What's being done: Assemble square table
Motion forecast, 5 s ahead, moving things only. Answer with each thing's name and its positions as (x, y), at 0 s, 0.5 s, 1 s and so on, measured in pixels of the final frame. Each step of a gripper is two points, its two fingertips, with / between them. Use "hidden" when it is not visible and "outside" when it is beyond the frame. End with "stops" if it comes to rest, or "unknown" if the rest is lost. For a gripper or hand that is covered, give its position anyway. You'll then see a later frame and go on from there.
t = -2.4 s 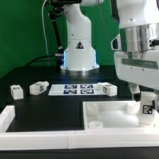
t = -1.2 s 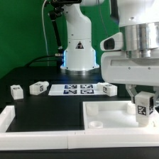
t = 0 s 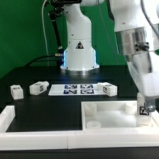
gripper: (145, 101)/(153, 109) (137, 102)/outside (131, 104)/outside (139, 104)/(151, 106) (142, 104)/(146, 108) (142, 104)/(144, 109) (134, 104)/(153, 110) (135, 105)/outside (142, 106)/(154, 107) (143, 105)/(147, 109) (148, 104)/(146, 110)

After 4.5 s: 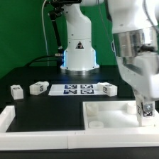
white table leg with tags: (146, 111) (147, 111) (147, 111) (147, 111) (146, 111) (145, 111) (143, 111) (137, 111) stops
white square tabletop: (120, 119) (120, 119) (120, 119) (120, 119) (119, 118) (118, 118) (116, 116) (112, 118) stops
gripper: (143, 105)/(147, 109) (148, 104)/(146, 110) (147, 102)/(158, 111) (137, 104)/outside (140, 104)/(158, 108) (143, 104)/(149, 109) (146, 104)/(142, 109) (147, 102)/(140, 113) (153, 84)/(147, 94) (152, 87)/(146, 98) (153, 74)/(149, 82)

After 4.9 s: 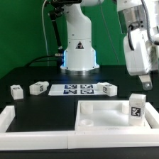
gripper: (155, 77)/(150, 86) (146, 71)/(151, 78) (140, 78)/(154, 83) (129, 83)/(150, 84) (122, 85)/(146, 85) (119, 85)/(143, 83) (119, 86)/(138, 81) (115, 88)/(131, 84) (107, 88)/(123, 85) (104, 89)/(121, 85) (102, 91)/(118, 88)

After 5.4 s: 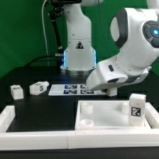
white table leg with tags: (108, 89) (107, 89) (108, 79) (103, 71) (100, 73) (89, 74) (77, 75) (75, 76) (69, 78) (73, 85) (79, 91)
gripper: (105, 91)/(114, 89) (105, 90)/(113, 89) (107, 81)/(115, 79) (101, 69)/(110, 68) (96, 73)/(107, 71) (72, 67)/(84, 67) (68, 69)/(80, 69) (83, 74)/(98, 73) (59, 72)/(73, 73) (62, 84)/(74, 85) (72, 87)/(84, 87)

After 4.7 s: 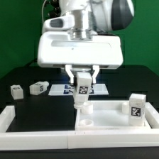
white table leg with tags: (82, 90) (77, 92) (78, 82) (89, 80) (91, 91) (91, 95) (91, 99) (89, 101) (87, 103) (86, 103) (88, 107)
gripper: (75, 86)/(87, 86) (69, 87)/(81, 87) (80, 75)/(93, 73) (81, 75)/(94, 73) (87, 91)/(100, 88) (86, 86)/(99, 84) (83, 94)/(96, 92) (82, 98)/(96, 97) (79, 99)/(92, 98) (79, 99)/(92, 98) (82, 104)/(95, 103)

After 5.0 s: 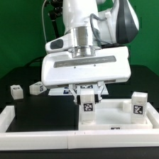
white table leg with tags: (139, 108) (136, 104) (136, 104) (136, 104) (136, 104) (136, 104) (136, 104) (136, 104) (138, 103) stops
white table leg with tags: (88, 107) (90, 108) (90, 108) (90, 108) (90, 108) (91, 108) (91, 108) (91, 107) (93, 107) (94, 108) (95, 108)
white square tabletop: (114, 116) (106, 115) (106, 115) (106, 115) (106, 115) (106, 115) (106, 115) (106, 115) (108, 114) stops
gripper: (82, 104)/(95, 103) (83, 107)/(96, 105) (77, 108)/(103, 105) (76, 108)/(104, 106) (79, 98)/(108, 93) (84, 101)/(112, 93) (79, 105)/(107, 99) (83, 105)/(104, 101) (88, 105)/(100, 104) (93, 104)/(99, 105) (95, 104)/(99, 107)

